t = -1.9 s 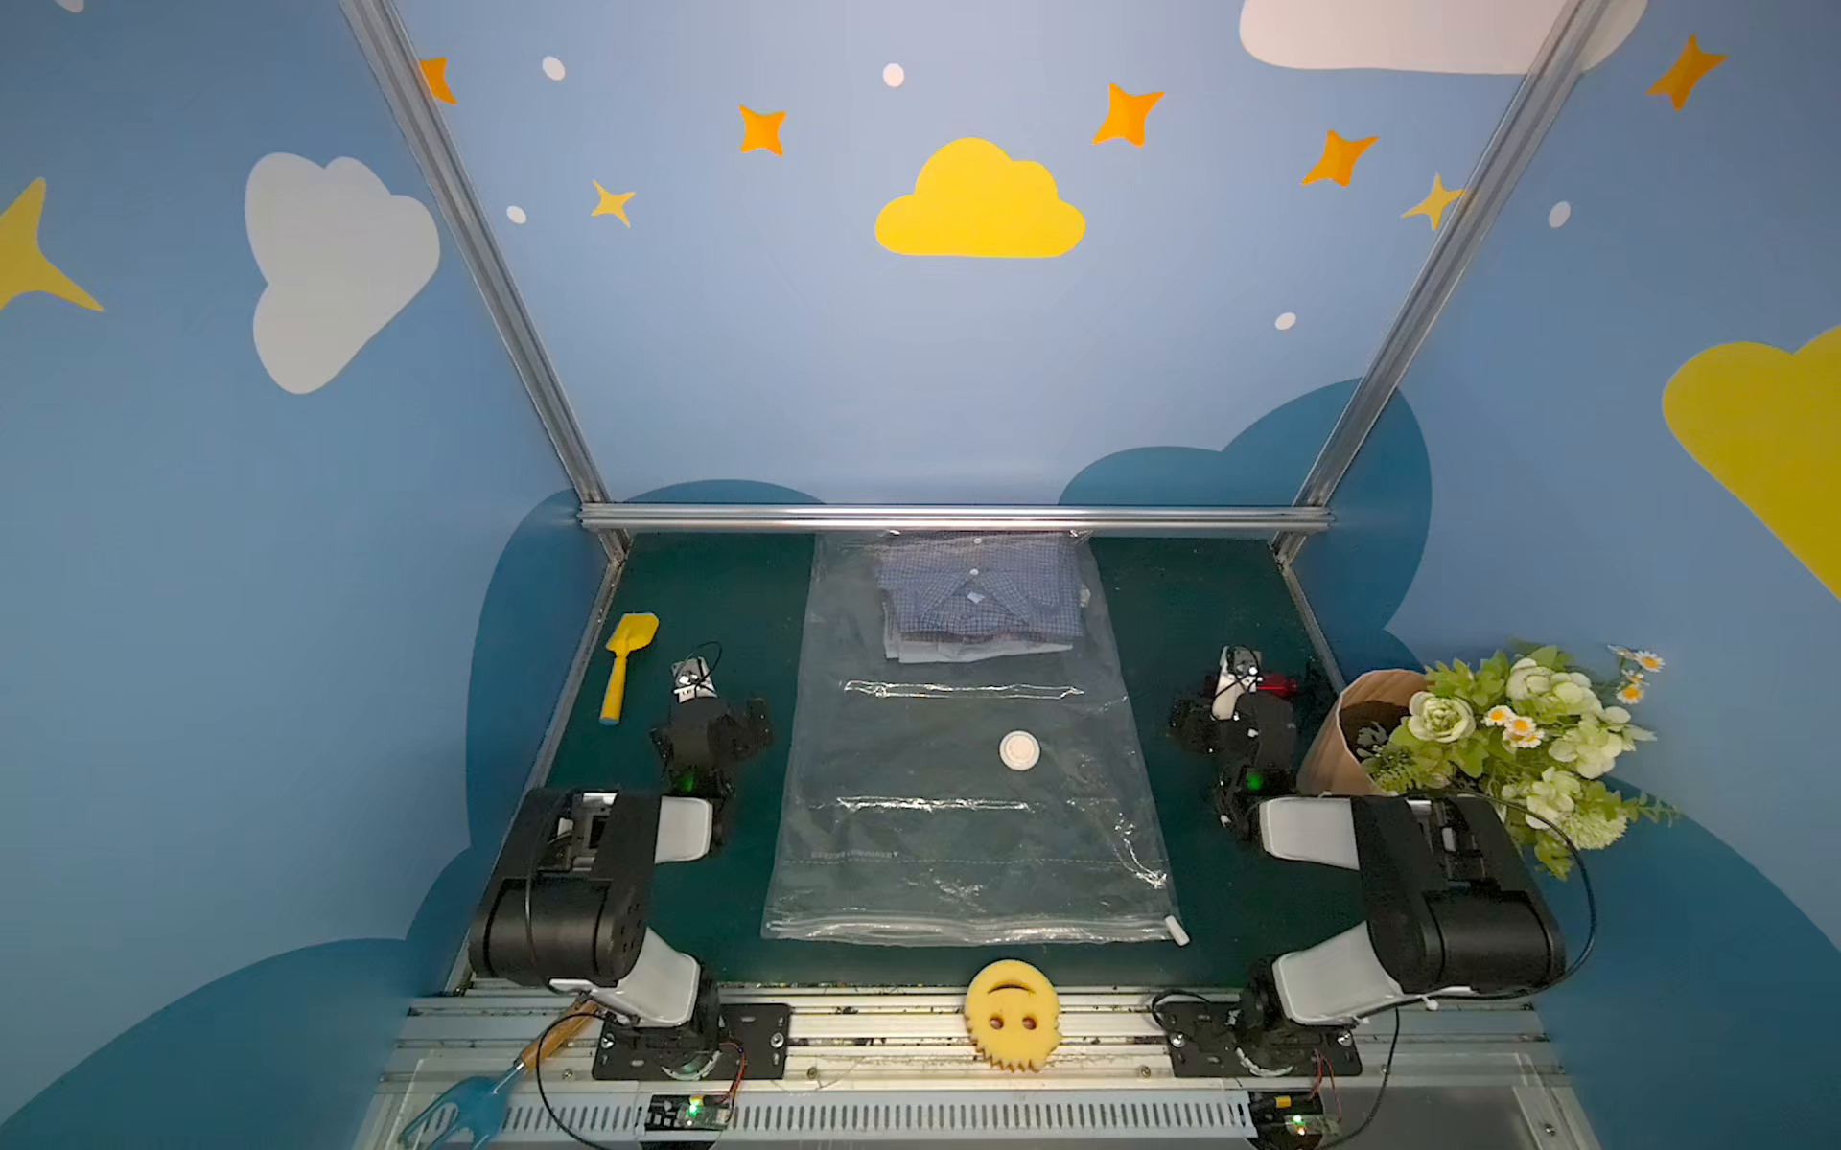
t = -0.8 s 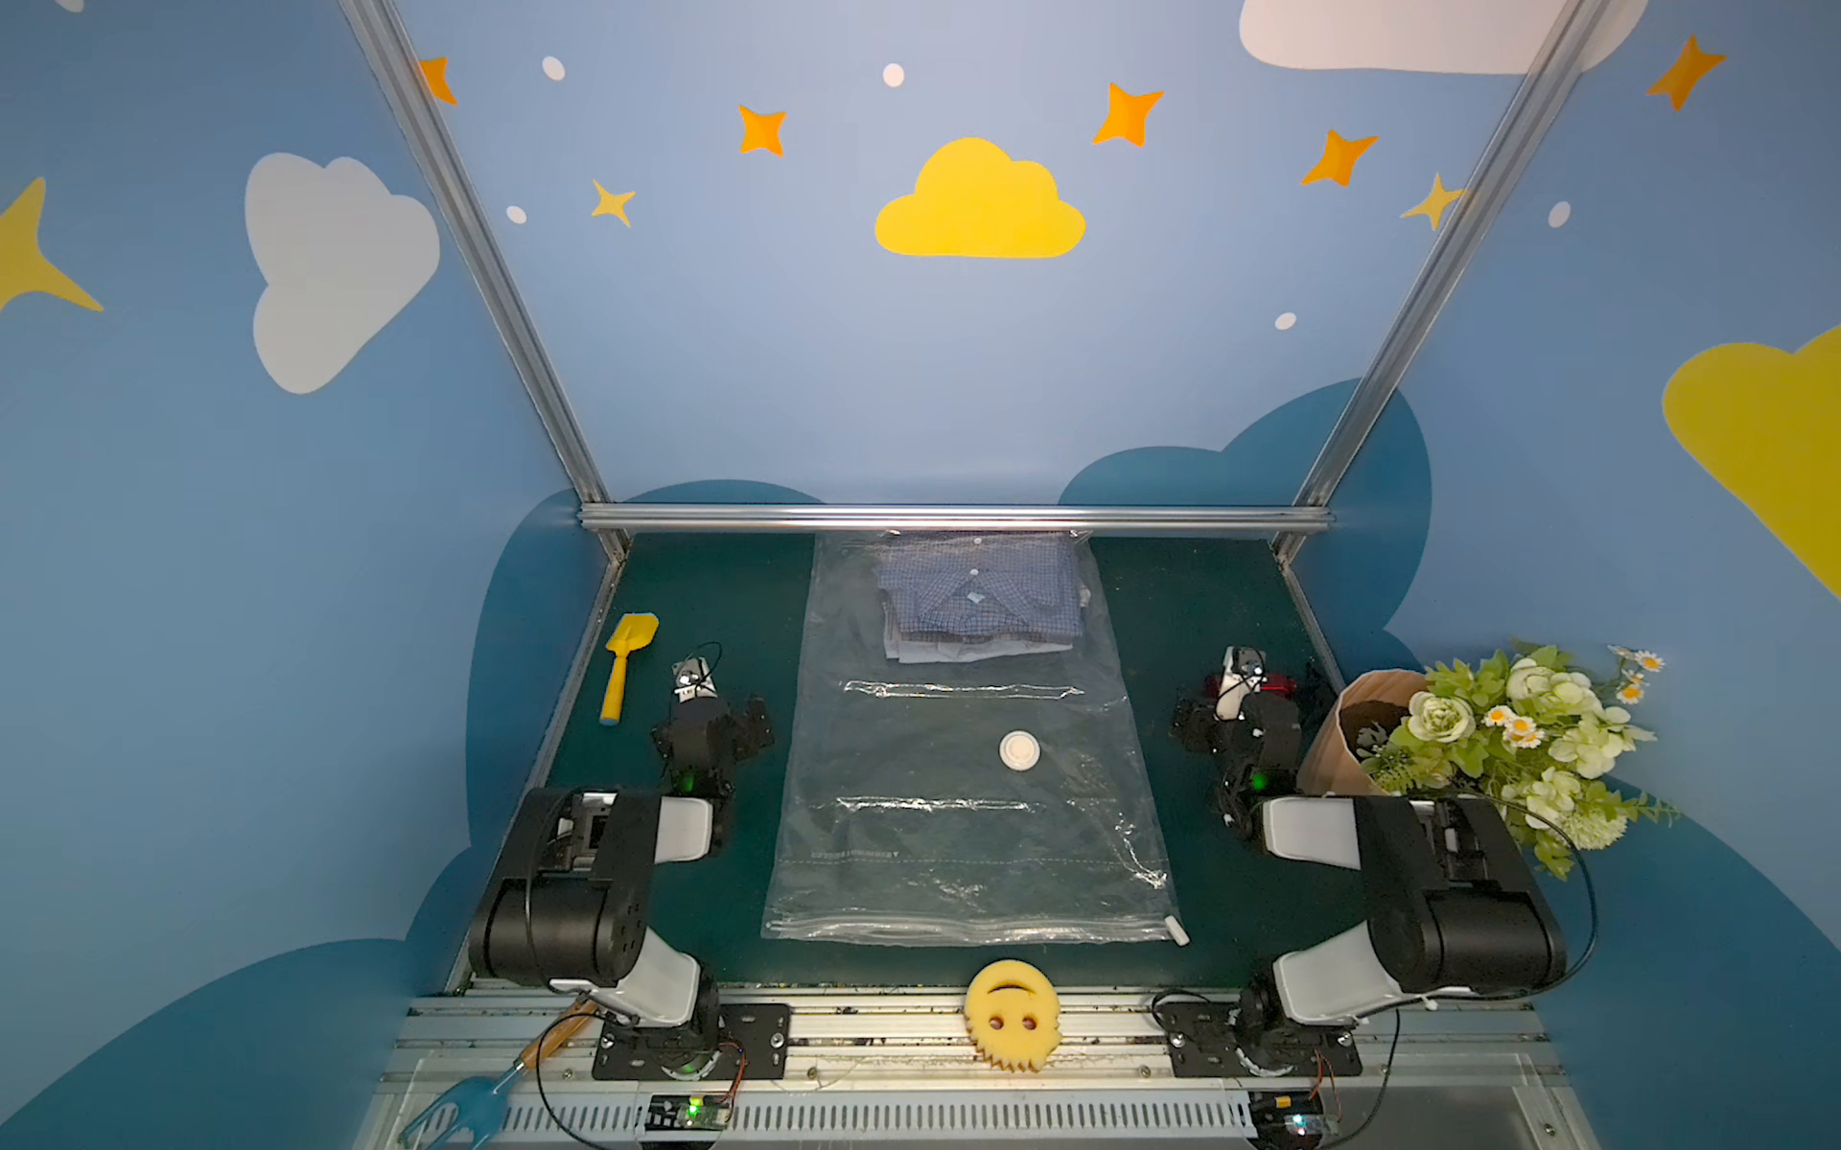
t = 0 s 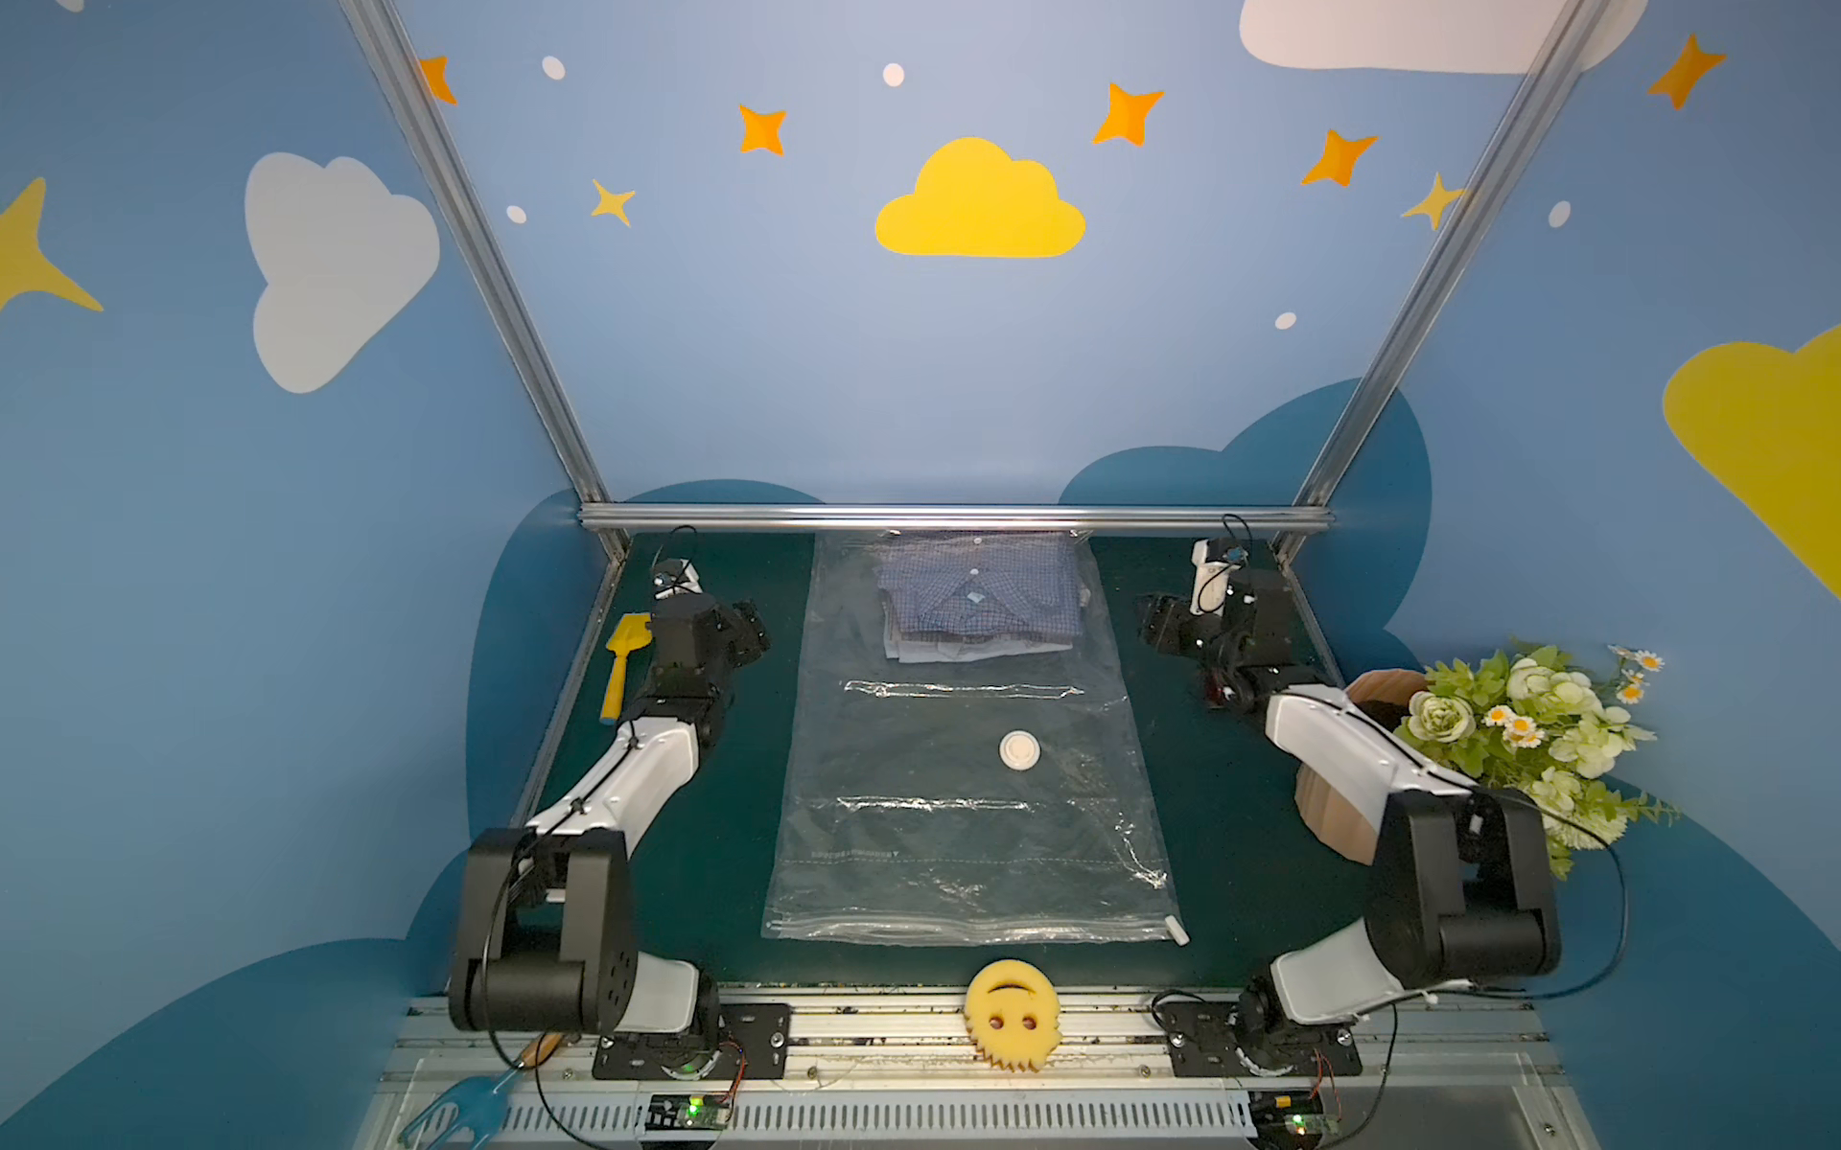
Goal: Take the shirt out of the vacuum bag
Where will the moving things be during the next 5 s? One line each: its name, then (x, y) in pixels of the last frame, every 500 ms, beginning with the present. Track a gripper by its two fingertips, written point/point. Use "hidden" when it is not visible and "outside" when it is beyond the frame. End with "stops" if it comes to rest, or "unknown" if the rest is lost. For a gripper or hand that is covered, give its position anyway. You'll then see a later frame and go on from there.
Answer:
clear plastic vacuum bag: (964, 747) (964, 747) (964, 747) (964, 747) (931, 756) (902, 757) (873, 759) (872, 759) (882, 748) (886, 730) (880, 749)
folded blue checked shirt: (978, 595) (978, 595) (978, 595) (978, 595) (932, 603) (908, 608) (885, 612) (883, 612) (877, 612) (845, 610) (817, 615)
robot's left gripper: (702, 622)/(753, 606) (776, 619)/(806, 602) (793, 621)/(816, 601) (817, 622)/(825, 615) (775, 640)/(775, 640) (725, 644)/(725, 644) (730, 621)/(730, 621) (741, 615)/(741, 615) (729, 625)/(729, 624) (701, 661)/(701, 661) (671, 683)/(671, 683)
robot's right gripper: (1140, 601)/(1181, 608) (1115, 582)/(1137, 597) (1094, 581)/(1107, 594) (1069, 579)/(1073, 583) (1012, 570)/(1019, 576) (1026, 576)/(1045, 587) (1080, 769)/(1109, 783) (1052, 829)/(1079, 841) (1044, 775)/(1044, 775) (1040, 675)/(1040, 675) (1021, 619)/(1021, 619)

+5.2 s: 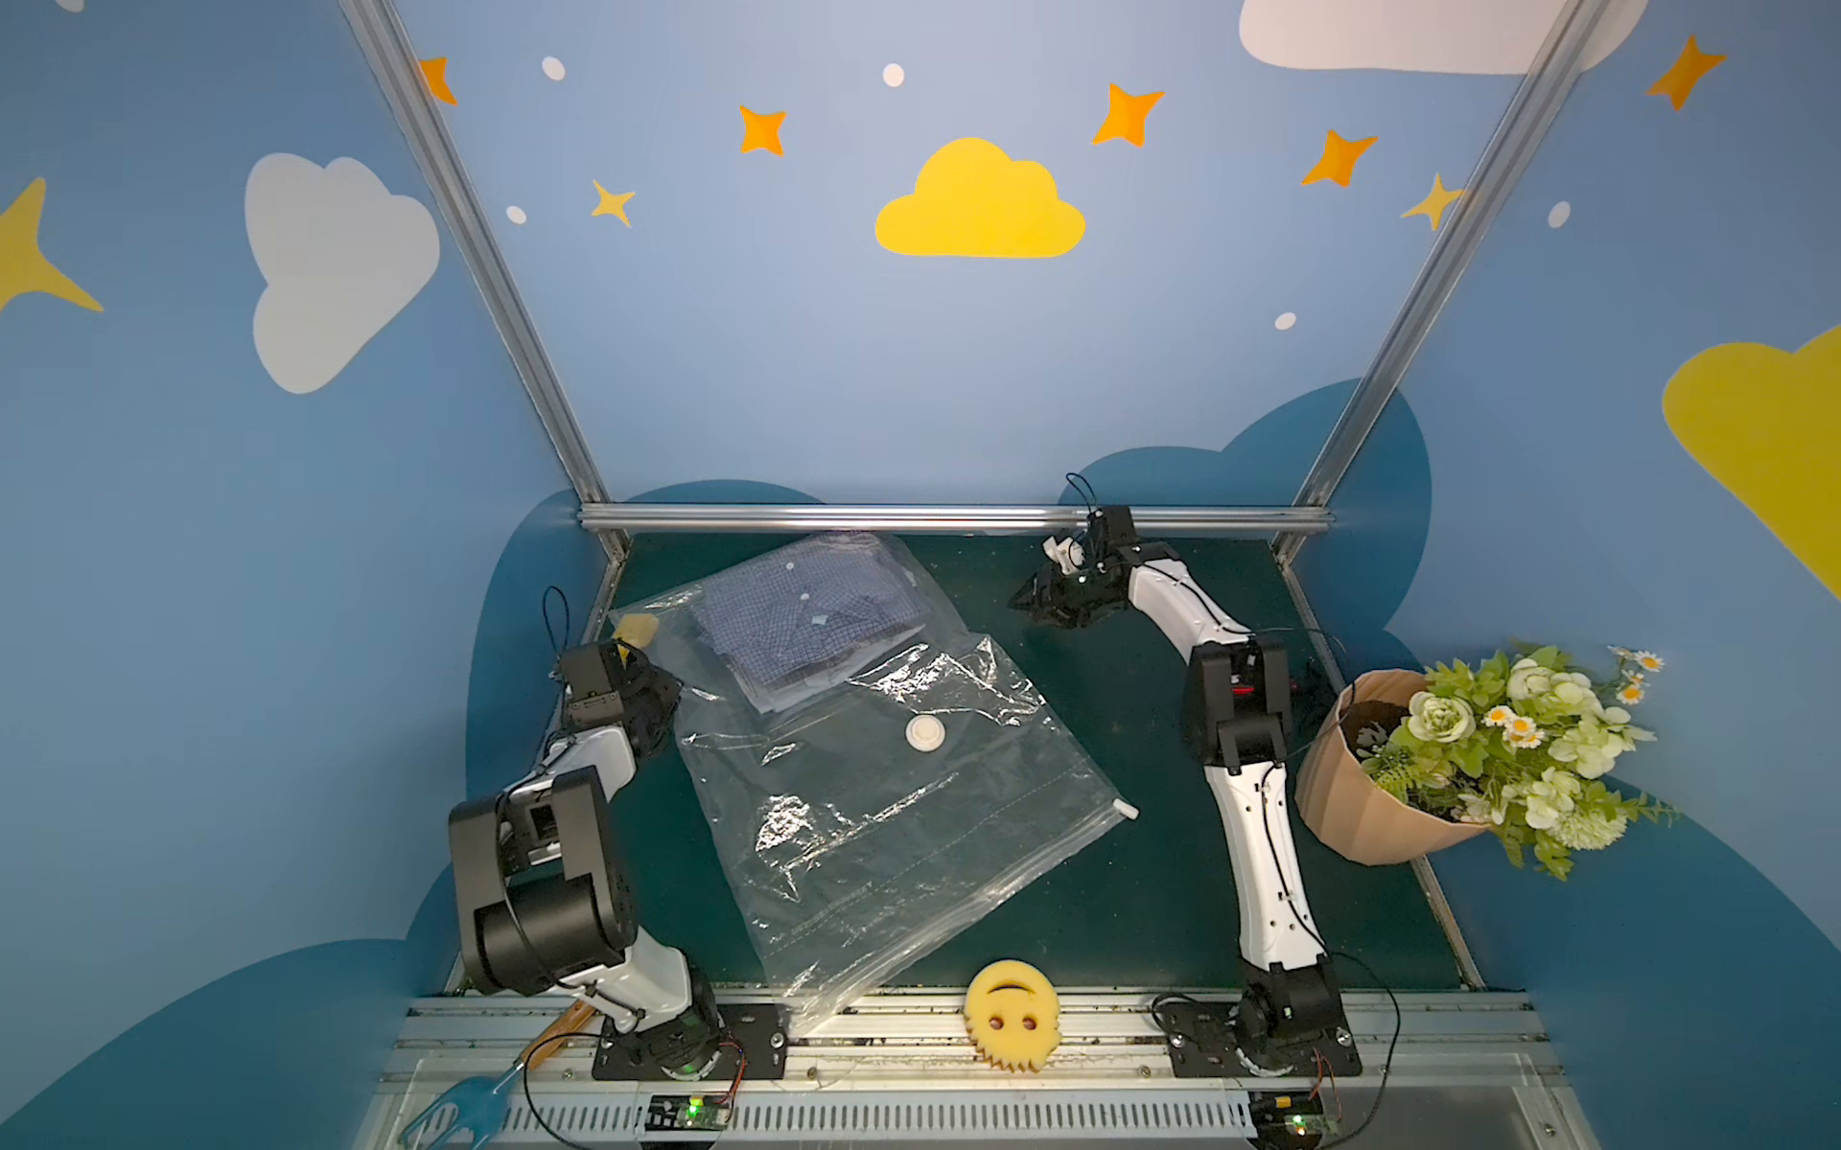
clear plastic vacuum bag: (877, 762) (875, 761) (880, 758) (894, 755) (900, 753) (900, 753) (900, 753) (900, 753) (898, 752) (881, 740) (859, 727)
folded blue checked shirt: (808, 618) (810, 618) (810, 619) (807, 622) (805, 624) (805, 624) (805, 624) (805, 624) (804, 623) (797, 618) (765, 627)
robot's left gripper: (670, 685)/(671, 685) (683, 669)/(683, 669) (702, 657)/(702, 657) (707, 699)/(707, 699) (677, 672)/(710, 629) (653, 671)/(677, 628) (640, 681)/(664, 636) (637, 709)/(662, 664) (666, 691)/(681, 664) (666, 634)/(666, 634) (622, 650)/(622, 649)
robot's right gripper: (1011, 603)/(1026, 613) (947, 616)/(966, 627) (949, 624)/(950, 625) (946, 596)/(946, 596) (1008, 534)/(1028, 547) (1058, 647)/(1084, 662) (1064, 755)/(1091, 779) (1096, 766)/(1128, 798) (1110, 788)/(1140, 823) (1069, 764)/(1090, 789) (1020, 692)/(1036, 711)

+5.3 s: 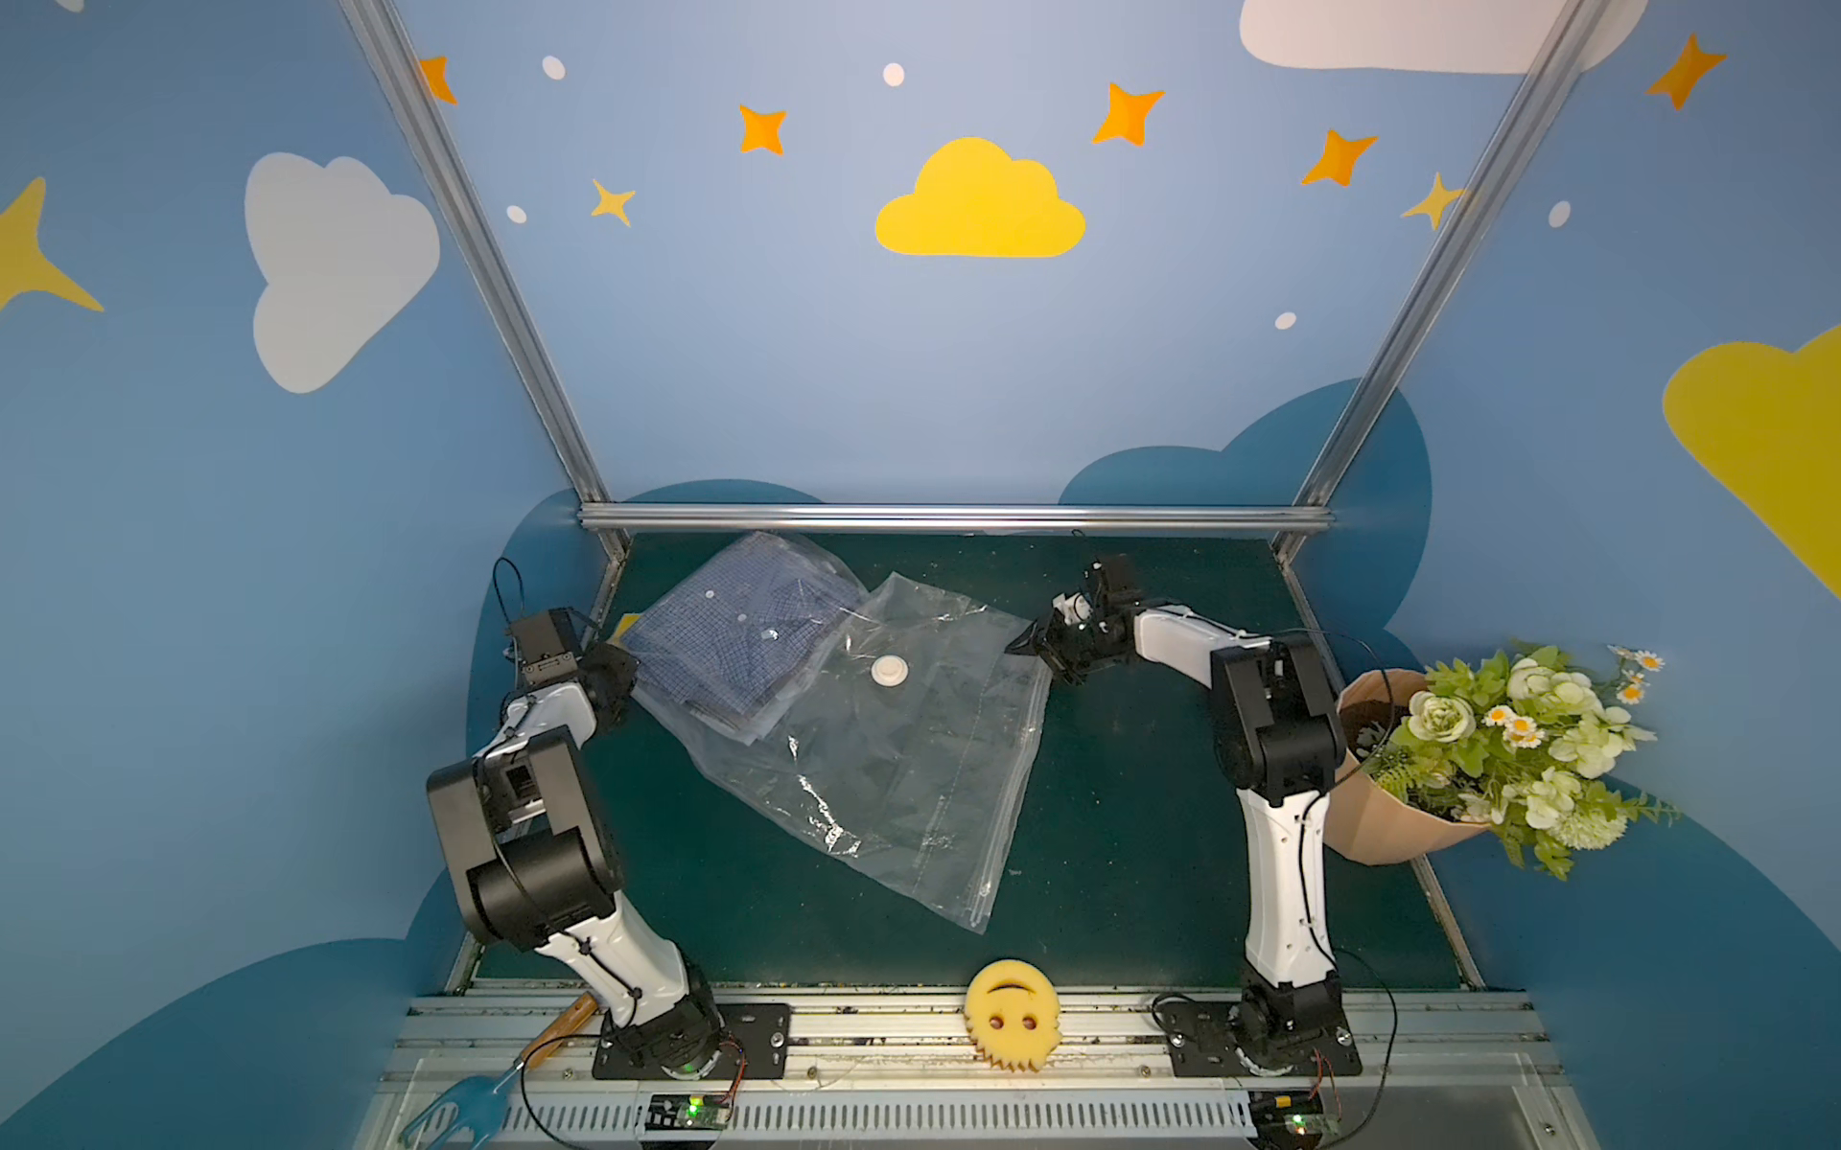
robot's left gripper: (627, 673)/(627, 673) (621, 667)/(648, 635) (780, 620)/(832, 611) (1002, 763)/(1046, 802) (1007, 788)/(1045, 833) (1004, 790)/(1029, 821) (1013, 793)/(1015, 794) (999, 718)/(999, 718) (1008, 723)/(1008, 723) (1018, 706)/(1018, 706) (1034, 675)/(1034, 675)
robot's right gripper: (1008, 651)/(1023, 668) (1057, 617)/(1077, 637) (1124, 613)/(1152, 633) (1182, 679)/(1214, 710) (1178, 698)/(1207, 731) (1169, 707)/(1197, 739) (1117, 722)/(1138, 748) (1050, 730)/(1064, 749) (1050, 718)/(1063, 733) (1030, 725)/(1043, 738) (981, 703)/(994, 718)

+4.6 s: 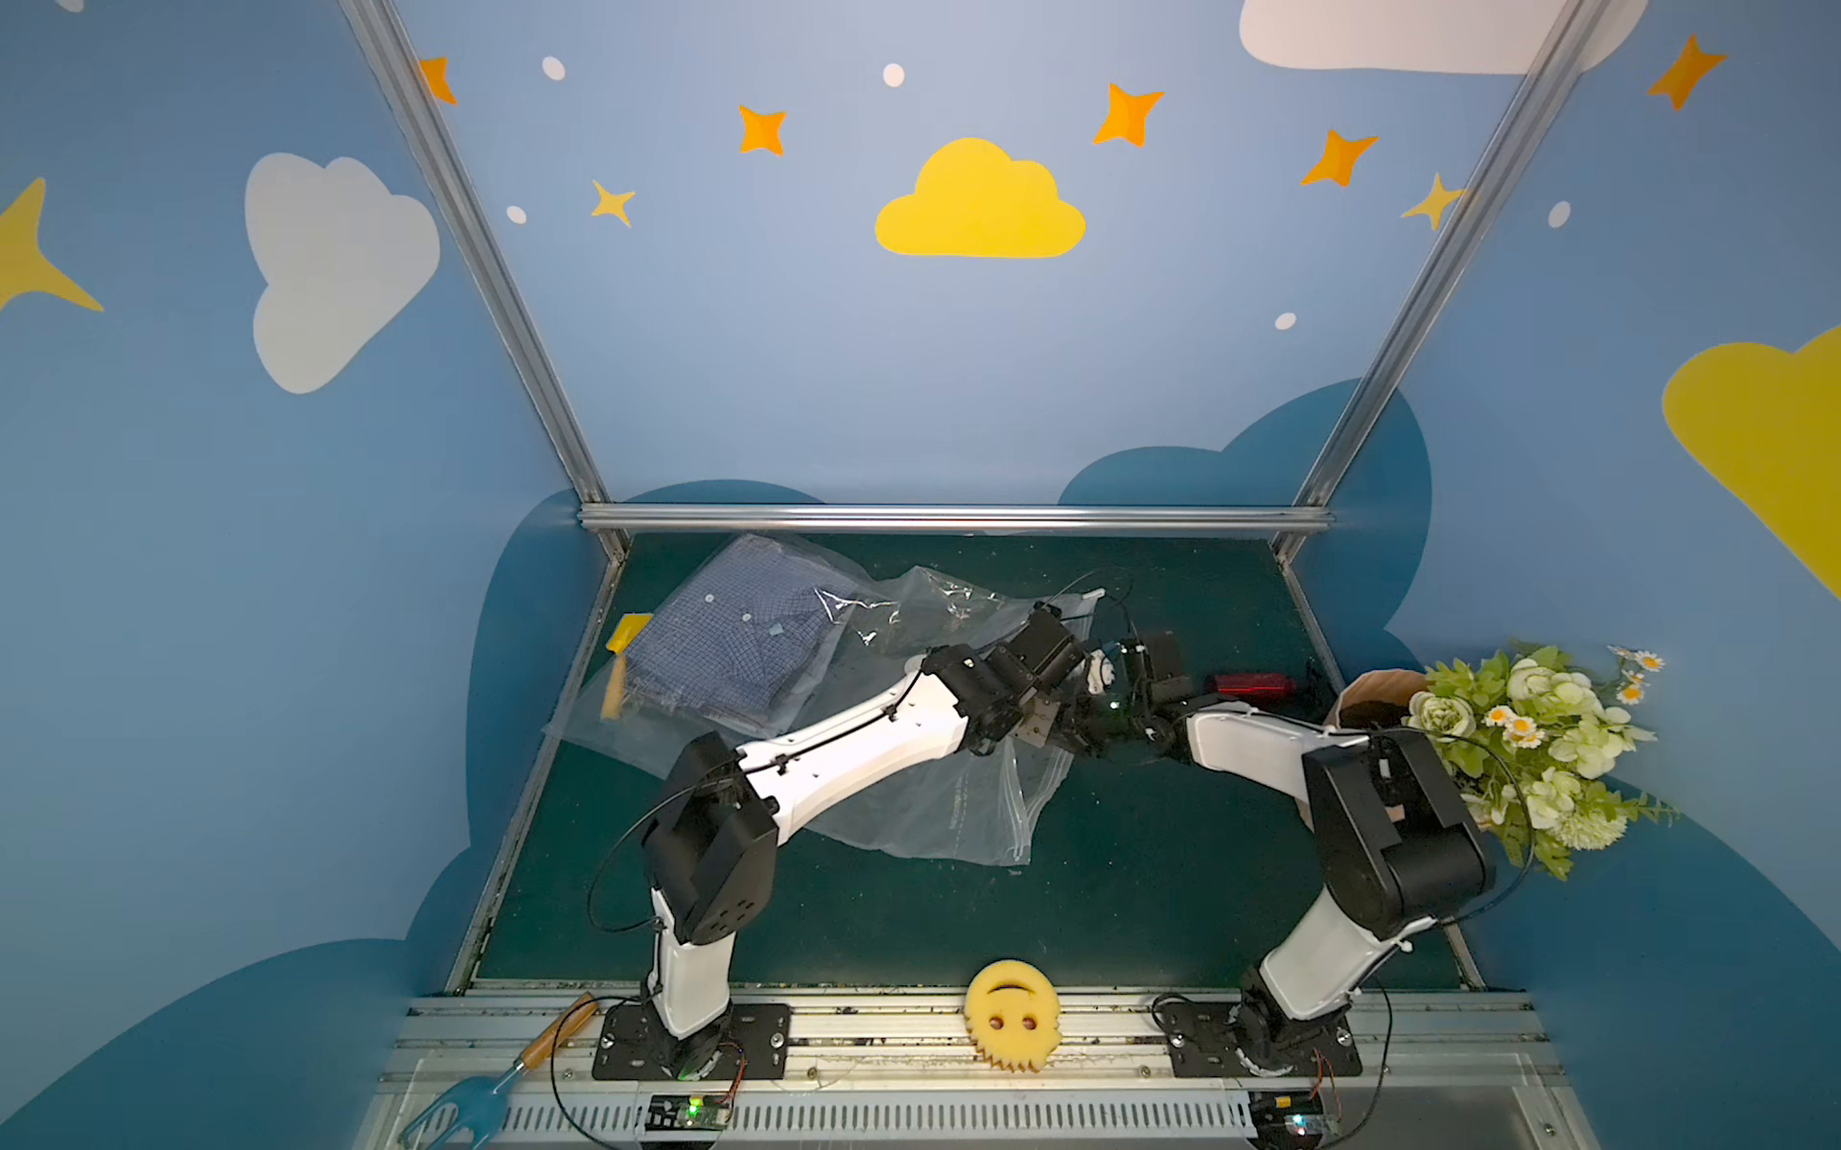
folded blue checked shirt: (739, 632) (739, 632) (739, 632) (739, 632) (739, 632) (739, 632) (739, 632) (739, 632) (739, 632) (764, 641) (813, 655)
robot's left gripper: (1023, 699)/(1023, 699) (1042, 662)/(1042, 662) (1074, 651)/(1074, 651) (1082, 648)/(1082, 648) (1084, 652)/(1084, 652) (1050, 638)/(1108, 674) (765, 620)/(803, 605) (672, 735)/(677, 727) (692, 752)/(692, 751) stops
robot's right gripper: (1017, 715)/(1029, 728) (971, 706)/(984, 723) (918, 662)/(935, 685) (873, 648)/(893, 672) (834, 641)/(851, 663) (806, 634)/(822, 654) (811, 641)/(821, 653) (813, 642)/(819, 648) (817, 643)/(817, 644) (845, 651)/(845, 651) (902, 663)/(902, 663)

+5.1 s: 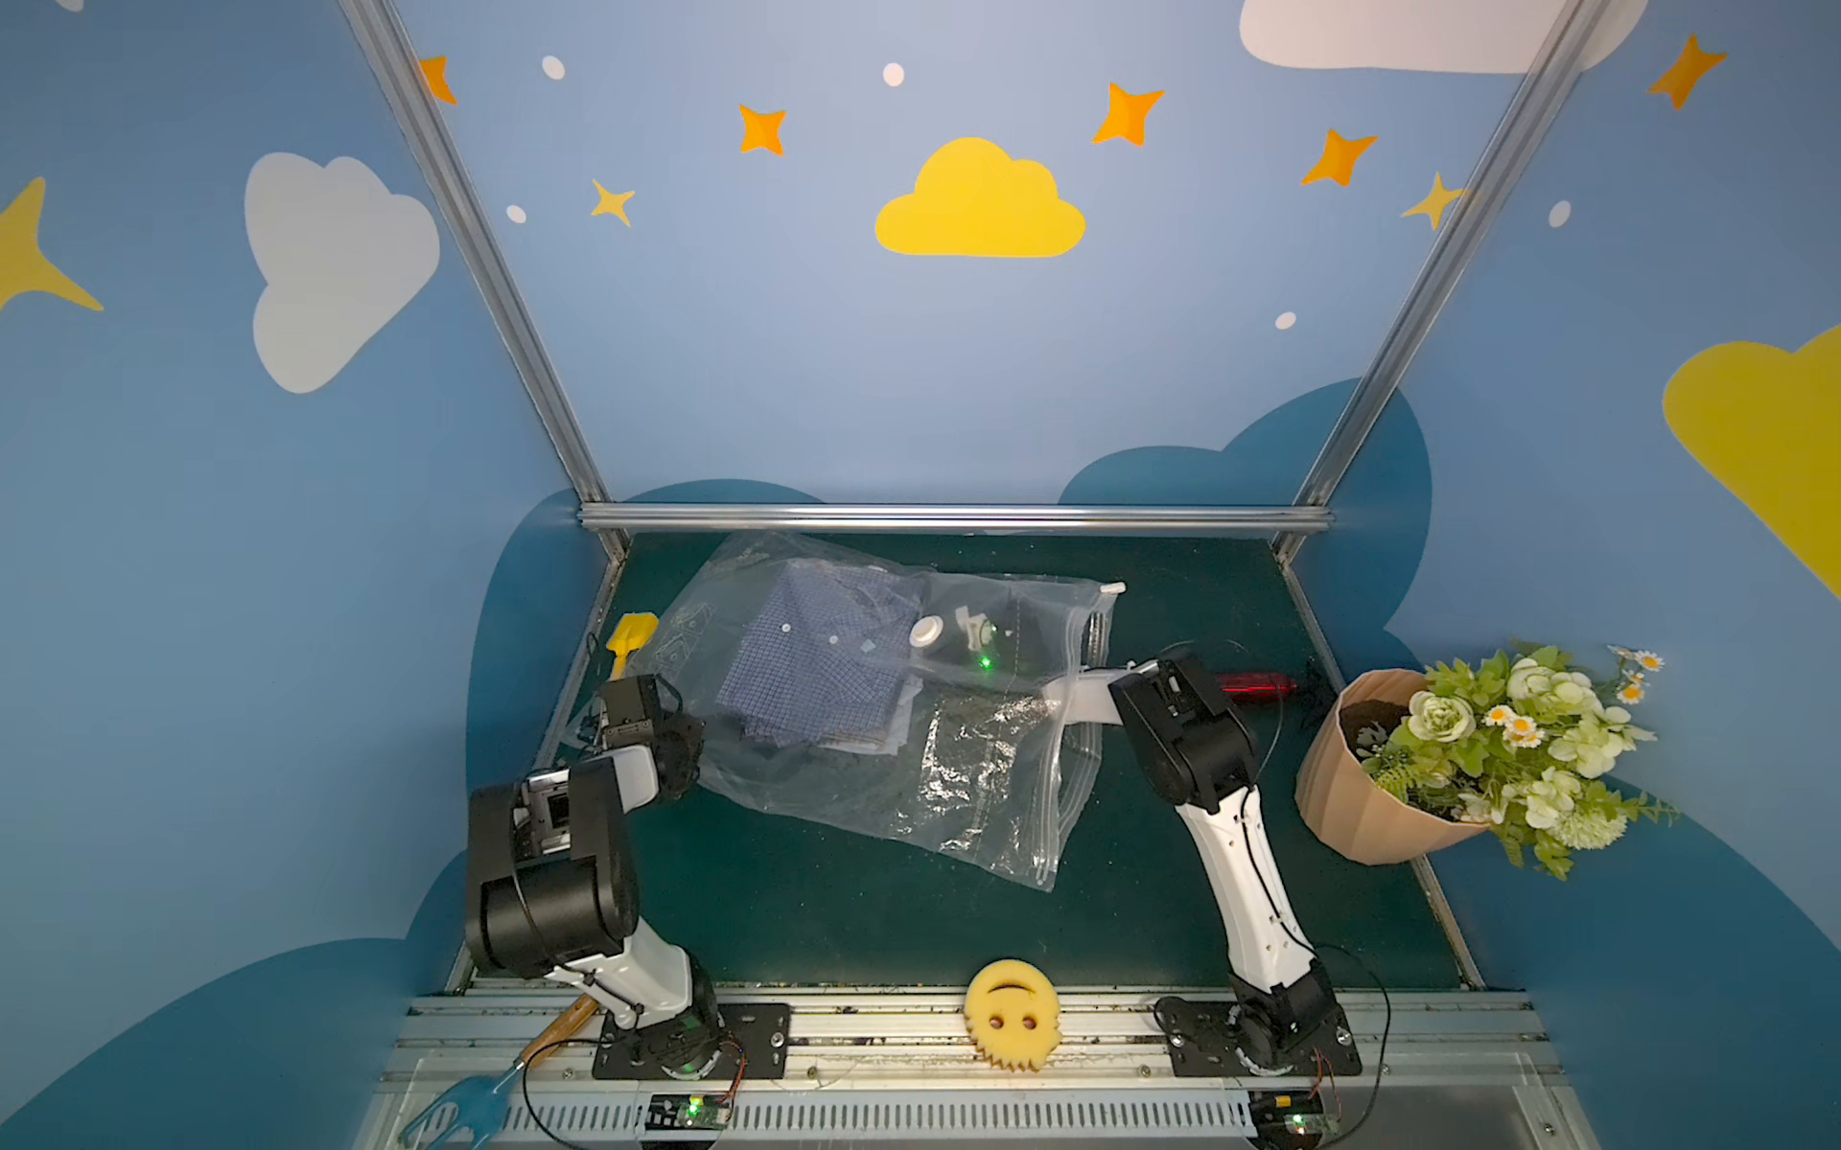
folded blue checked shirt: (823, 658) (854, 673) (897, 691) (938, 707) (969, 716) (992, 719) (992, 719) (992, 719) (992, 719) (991, 718) (970, 708)
robot's left gripper: (693, 743)/(693, 743) (696, 741)/(696, 741) (696, 741)/(697, 741) (697, 741)/(697, 741) (697, 741)/(697, 741) (697, 741)/(697, 740) (688, 741)/(707, 708) (630, 732)/(657, 678) (641, 802)/(663, 744) (655, 763)/(664, 740) (642, 634)/(642, 634)
robot's right gripper: (912, 667)/(912, 667) (944, 690)/(944, 690) (983, 712)/(983, 712) (1033, 733)/(1033, 734) (1064, 748)/(1064, 748) (1087, 757)/(1087, 757) (1122, 730)/(1141, 758) (1121, 674)/(1142, 701) (1086, 698)/(1099, 716) (1082, 706)/(1088, 714) (1052, 707)/(1056, 711)

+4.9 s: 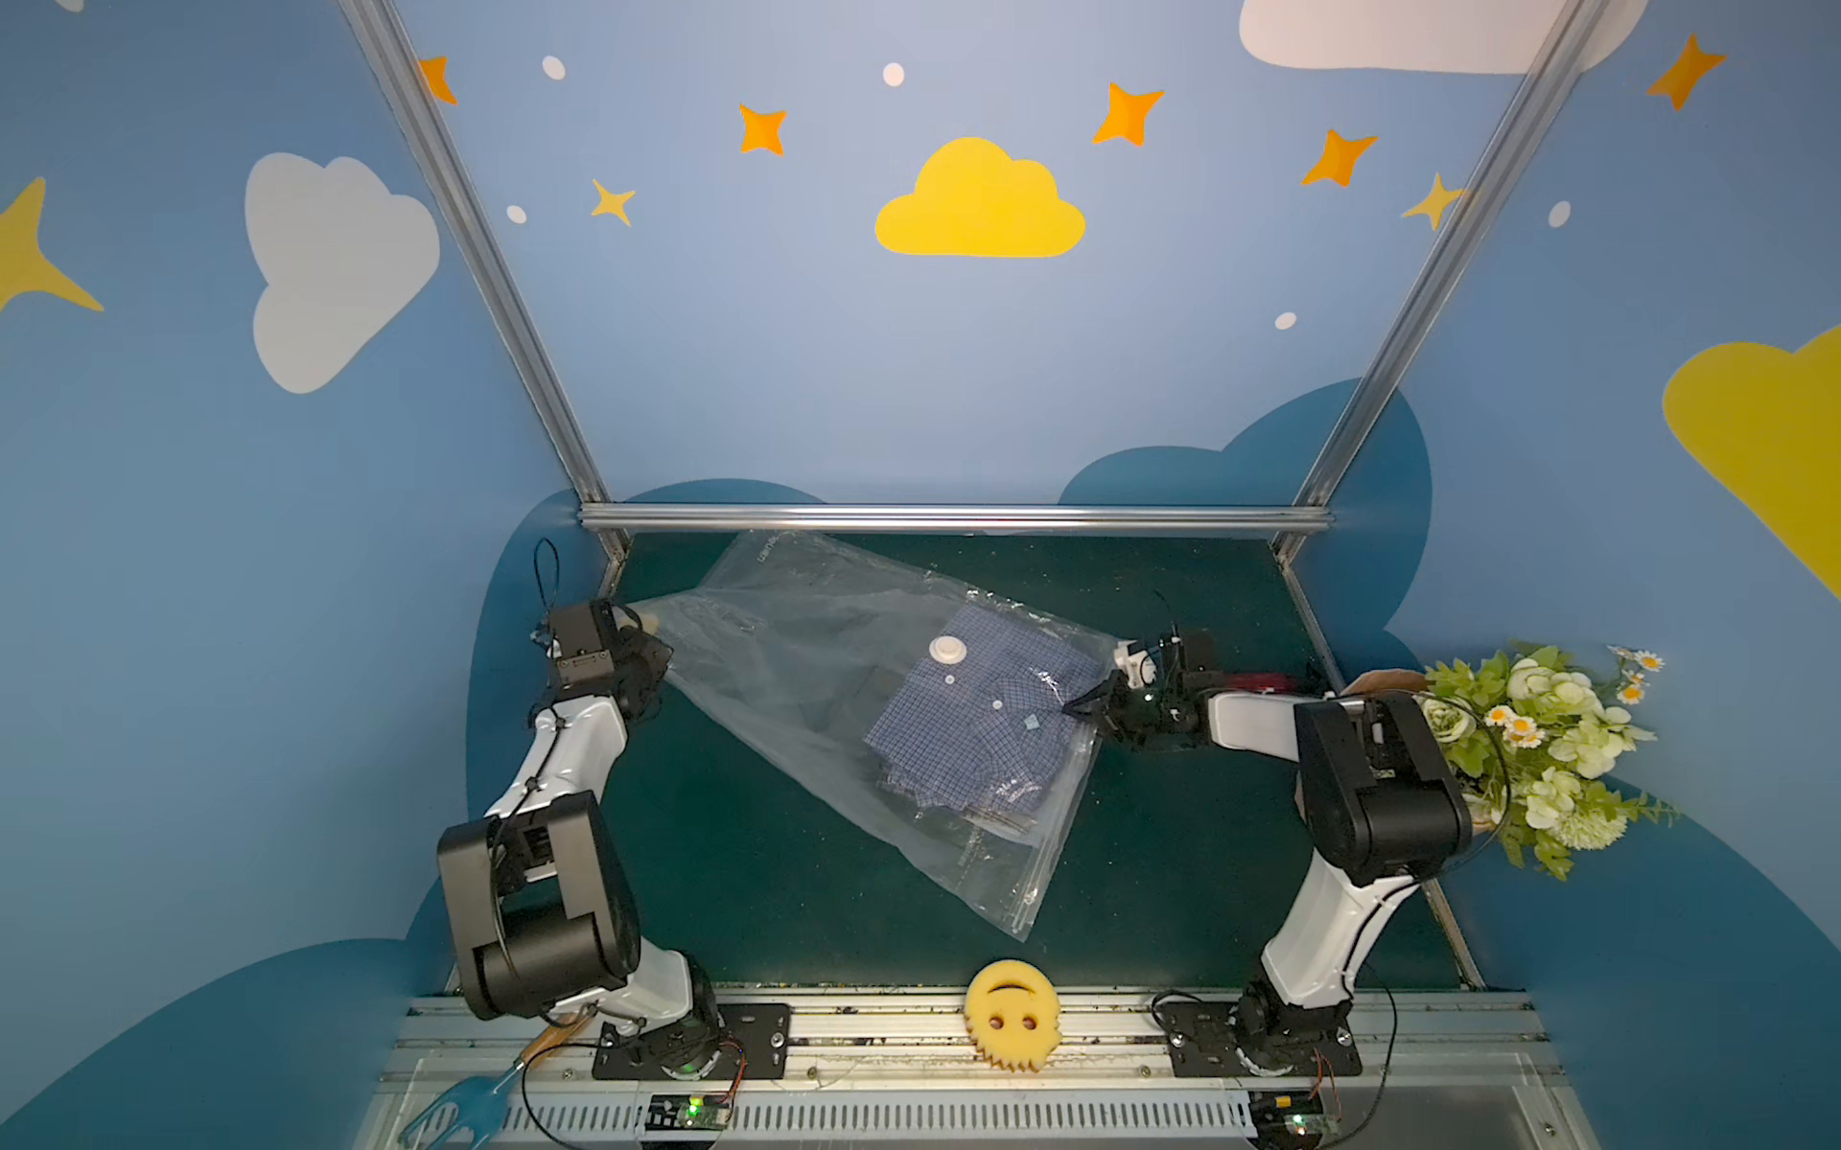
clear plastic vacuum bag: (886, 710) (825, 688) (784, 679) (777, 684) stops
folded blue checked shirt: (984, 713) (919, 691) (891, 676) stops
robot's left gripper: (651, 657)/(651, 657) (586, 627)/(586, 627) (550, 656)/(576, 626) (652, 587)/(707, 566) (941, 654)/(993, 670) (980, 696)/(1024, 727) (964, 703)/(991, 727) (974, 691)/(978, 694) (944, 666)/(944, 666) stops
robot's right gripper: (1064, 710)/(1068, 715) (995, 679)/(998, 683) (962, 644)/(970, 653) (1025, 607)/(1043, 625) (1110, 633)/(1131, 655) (1131, 647)/(1153, 674) (1125, 651)/(1143, 675) (1111, 655)/(1126, 675) (1012, 644)/(1023, 656) (972, 641)/(984, 654) (967, 639)/(980, 652)

